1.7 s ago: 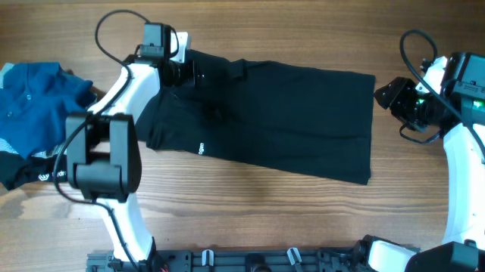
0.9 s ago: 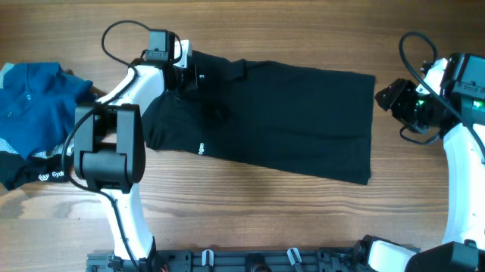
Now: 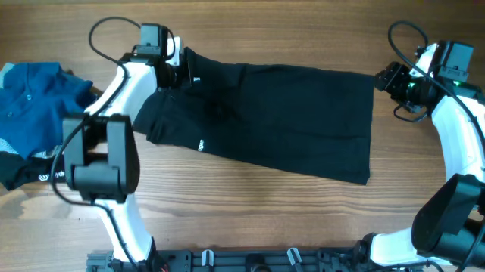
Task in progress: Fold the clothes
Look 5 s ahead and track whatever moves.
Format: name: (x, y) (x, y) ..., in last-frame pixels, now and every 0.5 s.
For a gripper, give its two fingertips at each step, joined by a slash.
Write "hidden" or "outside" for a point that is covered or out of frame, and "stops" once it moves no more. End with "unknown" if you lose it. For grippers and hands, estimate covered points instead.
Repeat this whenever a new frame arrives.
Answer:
black shirt with white logo: (258, 118) (257, 119) (255, 120) (255, 120) (253, 124) (251, 128) stops
robot's left gripper: (184, 81)/(192, 80) (196, 80)/(196, 80) (177, 62)/(177, 62) (177, 64)/(177, 64) (175, 80)/(175, 80) (158, 109)/(158, 109) (153, 110)/(154, 109) (152, 110)/(155, 109) (154, 108)/(162, 105) (159, 123)/(162, 122) (160, 123)/(163, 122)
robot's right gripper: (375, 78)/(394, 92) (374, 81)/(393, 95) (370, 71)/(386, 82) (361, 78)/(364, 81) (368, 95)/(369, 95) (370, 135)/(370, 135) (360, 130)/(373, 140) (365, 151)/(366, 152) (364, 133)/(387, 150) (354, 136)/(371, 155) (341, 150)/(342, 151)

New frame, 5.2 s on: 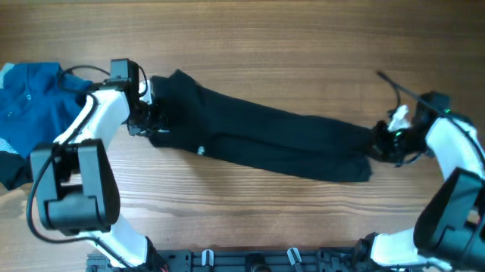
black shirt with white logo: (256, 131) (260, 131) (255, 131) (252, 131) (253, 131) (254, 131) (268, 134) (268, 134) (271, 134) (272, 136) (274, 139)
robot's left gripper: (162, 126)/(166, 125) (156, 104)/(161, 102) (156, 106)/(162, 103) (153, 108)/(165, 104) (160, 113)/(182, 107) (193, 121)/(212, 119) (183, 122)/(204, 119) (188, 129)/(206, 127) (207, 125)/(220, 123) (203, 135)/(204, 135) (260, 118)/(261, 118)
robot's right gripper: (359, 149)/(360, 150) (334, 127)/(336, 128) (269, 118)/(285, 124) (259, 107)/(260, 107) (292, 131)/(292, 132) (291, 128)/(292, 129) (291, 129)/(292, 129) (292, 129)/(292, 129) (292, 129)/(293, 129) (304, 132)/(304, 132) (336, 120)/(336, 120)

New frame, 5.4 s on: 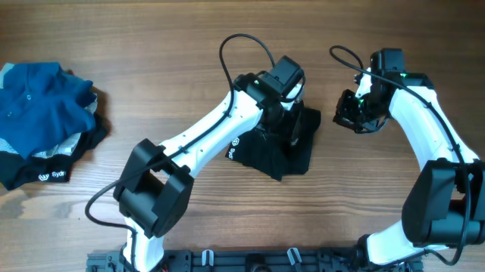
black shirt with white logo: (276, 141) (275, 139) (275, 138) (282, 141) (289, 143) (293, 146) (297, 148) (298, 149) (299, 150) (299, 150) (233, 98)
robot's left gripper: (279, 129)/(298, 135) (233, 102)/(239, 102) (219, 97)/(245, 97) (241, 129)/(262, 128) (262, 133)/(273, 134) (280, 135)/(287, 135) (258, 136)/(270, 131) (241, 133)/(249, 127) (274, 147)/(278, 146) (254, 151)/(275, 144) (272, 147)/(273, 146)
robot's right gripper: (335, 120)/(338, 121) (285, 142)/(285, 142) (289, 137)/(289, 137) (291, 137)/(292, 137) (294, 140)/(294, 140) (296, 141)/(296, 141) (296, 141)/(296, 141) (297, 142)/(297, 142) (298, 145)/(298, 146) (298, 145)/(298, 146) (300, 150)/(300, 150)

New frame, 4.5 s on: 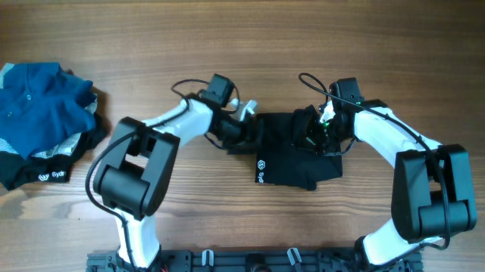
black shirt with white logo: (299, 150) (233, 98) (127, 70) (28, 79) (28, 85) stops
robot's left gripper: (254, 151)/(275, 144) (272, 147)/(273, 146) (80, 30)/(81, 28) (5, 123)/(2, 112) (23, 77)/(23, 77) (20, 92)/(35, 79) (84, 129)/(136, 129) (83, 129)/(135, 130) (83, 130)/(135, 130) (83, 130)/(135, 130) (83, 99)/(140, 107)
robot's right gripper: (298, 145)/(298, 146) (300, 150)/(300, 150) (308, 117)/(308, 118) (308, 119)/(308, 120) (307, 116)/(308, 116) (333, 101)/(338, 102) (342, 138)/(383, 133) (357, 107)/(401, 106) (349, 136)/(389, 133) (345, 139)/(382, 137) (345, 139)/(382, 137)

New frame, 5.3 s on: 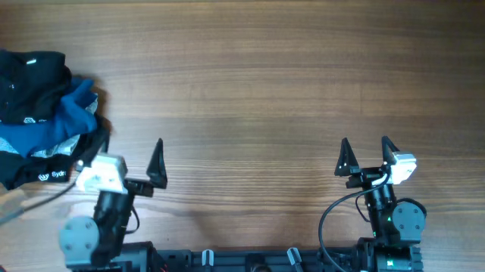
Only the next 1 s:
robot's left gripper: (109, 131)/(158, 138) (132, 142)/(172, 147) (132, 142)/(172, 147)

